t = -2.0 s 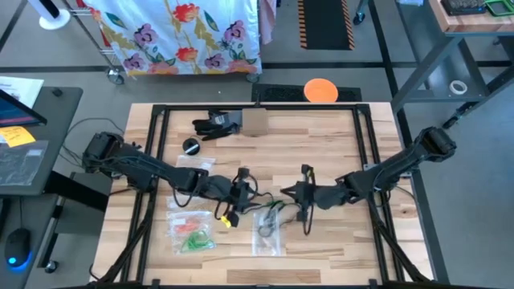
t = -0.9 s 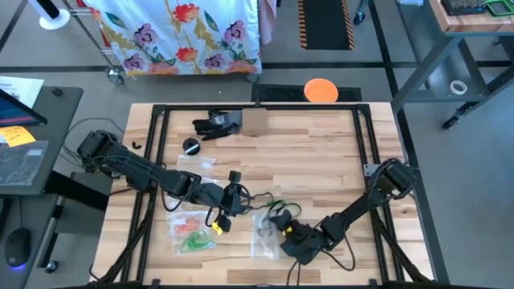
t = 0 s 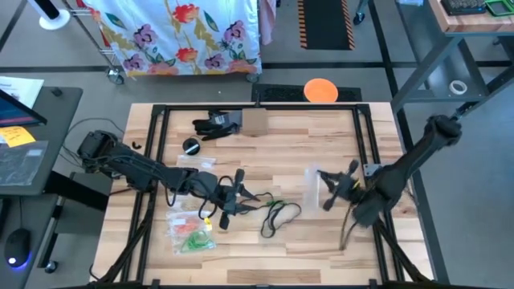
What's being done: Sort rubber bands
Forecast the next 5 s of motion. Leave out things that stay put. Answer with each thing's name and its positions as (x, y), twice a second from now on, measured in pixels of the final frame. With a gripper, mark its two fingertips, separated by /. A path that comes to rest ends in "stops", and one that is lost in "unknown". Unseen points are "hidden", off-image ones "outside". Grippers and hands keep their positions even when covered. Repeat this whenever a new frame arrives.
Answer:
clear plastic zip bag: (312, 188) (312, 201) (312, 201) (312, 202) (313, 202) (313, 202) (311, 202) (307, 199) (305, 199) (303, 198) (302, 196)
robot's left gripper: (260, 202)/(257, 209) (271, 209)/(269, 216) (295, 208)/(295, 213) (298, 200)/(299, 204) (298, 199)/(298, 204) (297, 200)/(298, 204) (297, 198)/(298, 202) (292, 192)/(294, 196) (289, 195)/(291, 199) stops
robot's right gripper: (317, 172)/(317, 172) (312, 179)/(312, 179) (307, 181)/(307, 181) (307, 182)/(307, 182) (307, 182)/(307, 182) (308, 182)/(308, 182) (305, 181)/(305, 181) (304, 180)/(304, 180) stops

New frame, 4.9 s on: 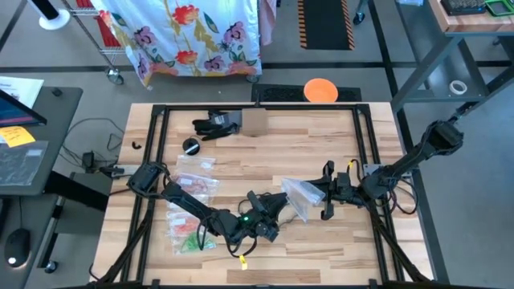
clear plastic zip bag: (302, 197) (300, 194) (300, 193) (300, 194) (299, 193) (298, 194) (292, 183) (284, 162) (286, 165) (296, 170) (308, 171)
robot's left gripper: (286, 194)/(288, 198) (286, 193)/(288, 197) (285, 192)/(288, 196) (285, 192)/(287, 196) (285, 188)/(287, 191) (287, 190)/(287, 190) (284, 185)/(284, 185) (267, 155)/(267, 155) (274, 161)/(274, 161) (280, 169)/(280, 169) (285, 176)/(285, 176)
robot's right gripper: (301, 183)/(301, 183) (301, 184)/(301, 184) (302, 183)/(302, 183) (302, 188)/(302, 188) (302, 188)/(302, 188) (302, 189)/(302, 189) (316, 176)/(325, 165) (313, 195)/(318, 183) (304, 238)/(300, 227) (287, 202)/(289, 192) (286, 190)/(289, 182)

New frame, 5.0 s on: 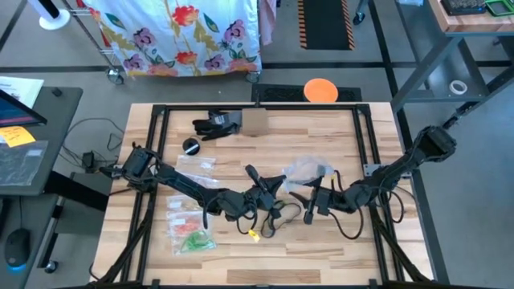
robot's left gripper: (285, 176)/(285, 176) (288, 181)/(288, 181) (289, 182)/(289, 182) (285, 177)/(285, 177) (288, 181)/(288, 181) (286, 171)/(289, 178) (293, 177)/(297, 189) (293, 167)/(298, 178) (293, 170)/(295, 174) (292, 173)/(292, 174) (290, 172)/(290, 172)
robot's right gripper: (286, 190)/(289, 182) (287, 189)/(290, 181) (288, 184)/(288, 183) (298, 174)/(299, 174) (302, 169)/(302, 169) (305, 168)/(305, 168) (301, 170)/(301, 170) (297, 173)/(297, 173) (297, 173)/(297, 173) (299, 170)/(299, 170) (298, 172)/(299, 170)

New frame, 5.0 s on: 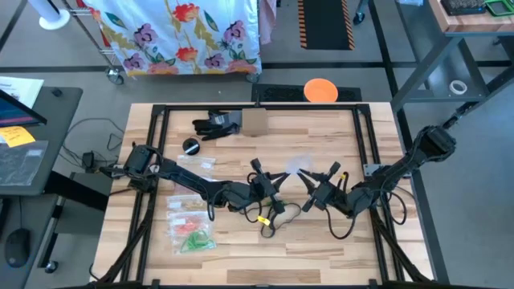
clear plastic zip bag: (300, 168) (300, 173) (296, 181) (296, 181) (296, 181) (292, 183) (291, 186) (293, 189) (294, 191) (299, 191) (301, 174)
robot's left gripper: (290, 172)/(290, 172) (296, 181)/(296, 181) (292, 180)/(292, 180) (293, 181)/(293, 181) (292, 181)/(292, 181) (289, 177)/(289, 177) (289, 178)/(289, 178) (288, 179)/(288, 179) (286, 183)/(286, 183) (281, 191)/(281, 195) (267, 195)/(266, 202)
robot's right gripper: (298, 172)/(299, 170) (296, 172)/(302, 163) (297, 178)/(301, 170) (297, 178)/(300, 172) (300, 173)/(300, 173) (295, 178)/(295, 178) (291, 181)/(291, 181) (297, 188)/(297, 188) (297, 195)/(297, 195) (297, 194)/(297, 194) (296, 176)/(296, 176)

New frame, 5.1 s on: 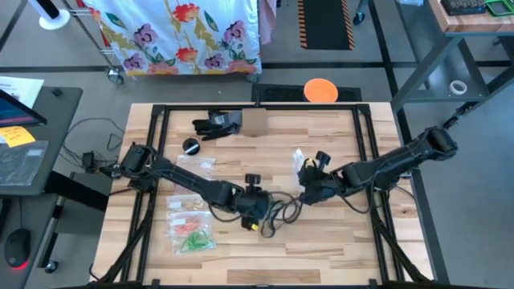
clear plastic zip bag: (301, 171) (300, 171) (299, 172) (295, 177) (297, 179) (296, 178) (294, 178) (293, 178) (288, 179) (281, 182) (279, 183)
black rubber band: hidden (258, 203) (258, 203) (258, 203) (258, 203) (258, 203) (258, 203) (258, 204) (262, 212) hidden (278, 212)
robot's left gripper: (264, 194)/(264, 201) (255, 190)/(255, 196) (266, 204)/(266, 204) (266, 203)/(266, 203) (265, 192)/(265, 197) (255, 189)/(257, 200) (253, 198)/(253, 199) (260, 204)/(260, 204) (268, 216)/(268, 216) (279, 207)/(279, 207) (283, 199)/(283, 199)
robot's right gripper: (298, 174)/(298, 174) (298, 173)/(298, 173) (292, 173)/(292, 173) (289, 173)/(289, 173) (291, 173)/(291, 173) (290, 172)/(290, 172) (288, 172)/(288, 172) (288, 172)/(288, 171) (284, 170)/(285, 169) (278, 169)/(279, 169) (277, 169)/(278, 169)

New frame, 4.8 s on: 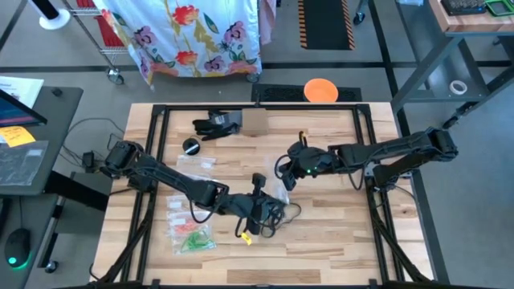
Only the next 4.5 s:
clear plastic zip bag: (278, 182) (281, 185) (275, 193) (267, 185) (255, 173) (259, 161) (265, 147) (267, 138) (266, 144) (265, 149)
black rubber band: (275, 216) (285, 205) (280, 226) (267, 215) (249, 185) (247, 185) (244, 194) (234, 168) (242, 170) (251, 171)
robot's left gripper: (279, 201)/(279, 201) (288, 192)/(288, 192) (286, 214)/(286, 214) (270, 204)/(270, 204) (253, 171)/(253, 171) (249, 171)/(249, 171) (244, 182)/(244, 182) (234, 154)/(234, 154) (237, 142)/(237, 142) (255, 156)/(255, 156)
robot's right gripper: (277, 169)/(277, 169) (278, 169)/(278, 169) (271, 185)/(271, 185) (263, 171)/(264, 170) (256, 156)/(256, 156) (260, 146)/(260, 146) (266, 135)/(266, 135) (268, 126)/(268, 126) (270, 121)/(271, 121) (266, 132)/(266, 132)

